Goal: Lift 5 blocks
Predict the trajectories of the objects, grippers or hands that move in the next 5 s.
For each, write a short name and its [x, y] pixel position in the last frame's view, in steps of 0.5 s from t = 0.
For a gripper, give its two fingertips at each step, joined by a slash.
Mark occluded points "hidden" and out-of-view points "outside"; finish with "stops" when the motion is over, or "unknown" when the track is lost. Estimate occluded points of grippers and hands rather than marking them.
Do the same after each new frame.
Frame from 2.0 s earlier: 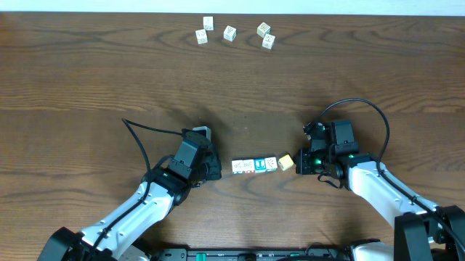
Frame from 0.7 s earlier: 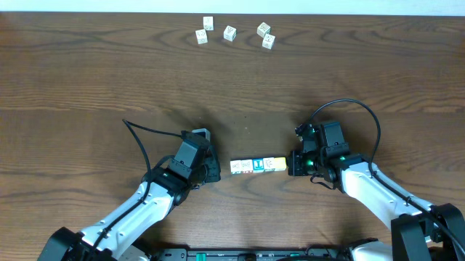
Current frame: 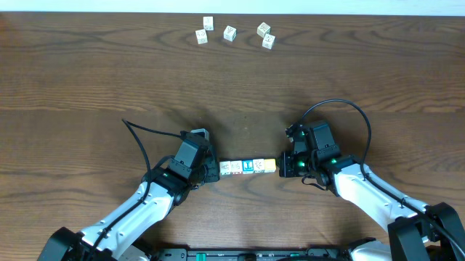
robot's left gripper: [214, 164]/[215, 164] [209, 172]/[210, 172] [215, 170]/[216, 170] [220, 172]/[221, 172] [219, 171]/[220, 171] [217, 170]/[218, 170] [212, 167]/[213, 167] [213, 167]/[214, 167] [216, 168]/[217, 168] [217, 165]/[218, 165] [220, 165]/[221, 165]

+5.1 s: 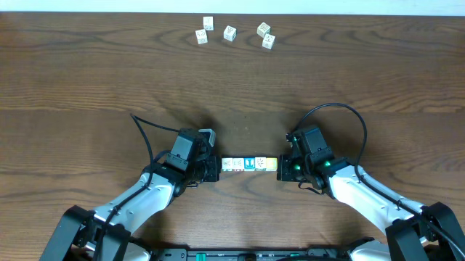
white block with green letter: [227, 165] [227, 165] [227, 164] [225, 163] [223, 161] [223, 160] [222, 159] [223, 157] stops
white block with red letter: [238, 165] [238, 164] [237, 164] [236, 163] [234, 160] [234, 159] [233, 159] [234, 157] [233, 156] [233, 155] [231, 153]
block with blue T: [249, 165] [249, 164] [248, 164] [248, 162] [245, 160] [245, 159] [244, 158] [245, 157] [244, 156] [245, 155] [242, 152]
white block with sun drawing: [260, 165] [261, 164] [259, 163] [259, 161] [256, 159] [256, 158] [255, 158] [256, 156] [256, 155] [256, 155] [253, 150]
yellow-topped block: [272, 165] [272, 164] [271, 163] [270, 161] [268, 159] [267, 158] [267, 157] [267, 157] [267, 155] [267, 156] [264, 149]
robot's left gripper: [220, 165]/[221, 165] [220, 166]/[221, 166] [220, 165]/[221, 165] [219, 165]/[220, 165] [218, 162]/[219, 162] [217, 162]/[218, 162] [217, 161]/[218, 161] [217, 158]/[218, 158] stops
robot's right gripper: [279, 168]/[279, 168] [280, 165]/[280, 165] [277, 161]/[277, 161] [275, 158]/[275, 158] [273, 156]/[273, 156] [273, 156]/[273, 156] [271, 155]/[271, 155] [271, 155]/[271, 155] [272, 154]/[272, 154] [272, 154]/[272, 154] [270, 144]/[270, 144]

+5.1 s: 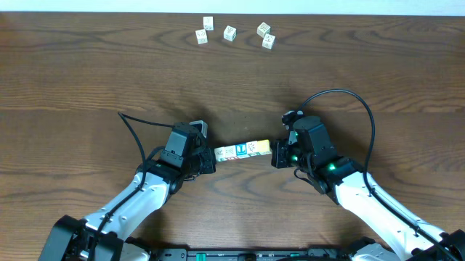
white block with green letter: [220, 154] [220, 150] [221, 149] [220, 146] [222, 141] [222, 141] [223, 137] [224, 133] [223, 133] [221, 133] [220, 134]
white block with red letter: [230, 152] [231, 150] [232, 148] [232, 146] [233, 142] [234, 143] [235, 140] [235, 136] [235, 135] [233, 135] [231, 134]
block with blue T: [241, 151] [242, 148] [243, 148] [243, 146] [245, 144] [245, 144] [246, 142] [247, 140] [246, 139] [245, 137] [243, 133]
white block with sun drawing: [252, 149] [254, 148] [255, 147] [255, 146] [256, 145] [257, 145] [258, 144] [258, 143] [258, 142] [257, 138] [255, 133]
yellow-topped block: [264, 147] [265, 147] [266, 147] [266, 146] [268, 146] [269, 147] [269, 147] [269, 146] [269, 145] [269, 141] [268, 133]
robot's left gripper: [215, 156]/[216, 156] [215, 150]/[215, 150] [215, 150]/[216, 150] [215, 148]/[216, 148] [215, 141]/[216, 141] [215, 141]/[216, 141] [215, 137]/[216, 137] stops
robot's right gripper: [270, 145]/[270, 145] [271, 145]/[271, 145] [271, 145]/[271, 145] [272, 144]/[272, 144] [273, 145]/[273, 145] [273, 147]/[273, 147] [273, 147]/[273, 147] [273, 146]/[273, 146] [273, 145]/[273, 145] [273, 138]/[273, 138] [273, 131]/[273, 131]

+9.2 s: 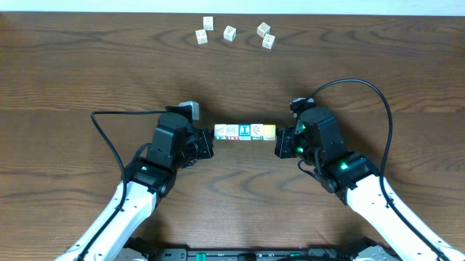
white block with green letter: [220, 132] [220, 132] [220, 132] [220, 133] [221, 135] [221, 137] [221, 139] [220, 141] stops
white block with red letter: [232, 132] [232, 132] [232, 132] [232, 133] [232, 135] [232, 137] [233, 139] [232, 141] stops
block with blue T: [245, 132] [245, 132] [245, 132] [245, 133] [245, 134] [245, 136] [245, 138] [244, 140] stops
white block with sun drawing: [256, 132] [256, 132] [256, 132] [256, 133] [256, 134] [256, 135] [257, 137] [256, 139] stops
yellow-topped block: [269, 133] [269, 133] [269, 133] [269, 133] [269, 134] [269, 134] [269, 136] [268, 139] stops
robot's left gripper: [214, 132]/[214, 132] [214, 132]/[214, 132] [214, 132]/[214, 132] [213, 135]/[214, 135] [214, 136]/[215, 136] [214, 137]/[215, 137] [215, 141]/[216, 140] [214, 141]/[215, 141] stops
robot's right gripper: [274, 131]/[274, 131] [274, 131]/[274, 131] [274, 131]/[274, 131] [274, 131]/[274, 131] [274, 133]/[274, 133] [274, 132]/[274, 132] [274, 134]/[274, 134] [273, 138]/[273, 138] [272, 139]/[272, 139] stops

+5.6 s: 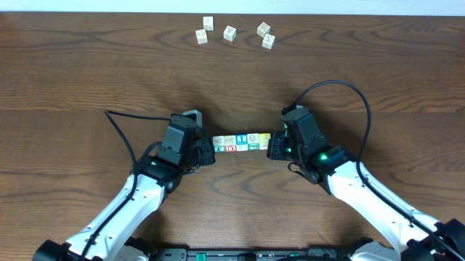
white block with green letter: [219, 144] [217, 144] [216, 144] [216, 146] [217, 148] [219, 149] [219, 153] [220, 155] stops
white block with red letter: [230, 144] [229, 144] [227, 145] [227, 146] [228, 147] [230, 149] [230, 152] [230, 153] [230, 154] [231, 155] [232, 157]
block with blue T: [241, 143] [240, 144] [238, 146] [239, 146] [239, 147] [240, 148] [240, 150] [240, 151] [241, 153] [242, 155] [243, 157]
white block with sun drawing: [253, 141] [251, 144] [249, 146] [250, 146] [250, 146] [251, 148] [251, 148] [251, 150] [252, 152] [253, 154] [254, 157]
yellow-topped block: [264, 141] [262, 144] [260, 147] [261, 146] [261, 146] [262, 148] [261, 147] [261, 148] [263, 152] [263, 154] [264, 158]
robot's left gripper: [213, 145]/[214, 145] [209, 144]/[210, 144] [209, 145]/[210, 145] [211, 148]/[212, 148] [211, 149]/[212, 148] [214, 151]/[215, 151] [215, 159]/[216, 158] stops
robot's right gripper: [269, 140]/[269, 140] [264, 145]/[264, 145] [264, 145]/[264, 145] [265, 144]/[265, 144] [265, 145]/[265, 145] [266, 146]/[266, 146] [265, 144]/[265, 144] [266, 145]/[266, 145] [267, 151]/[267, 151] [268, 153]/[268, 153] [269, 160]/[269, 160]

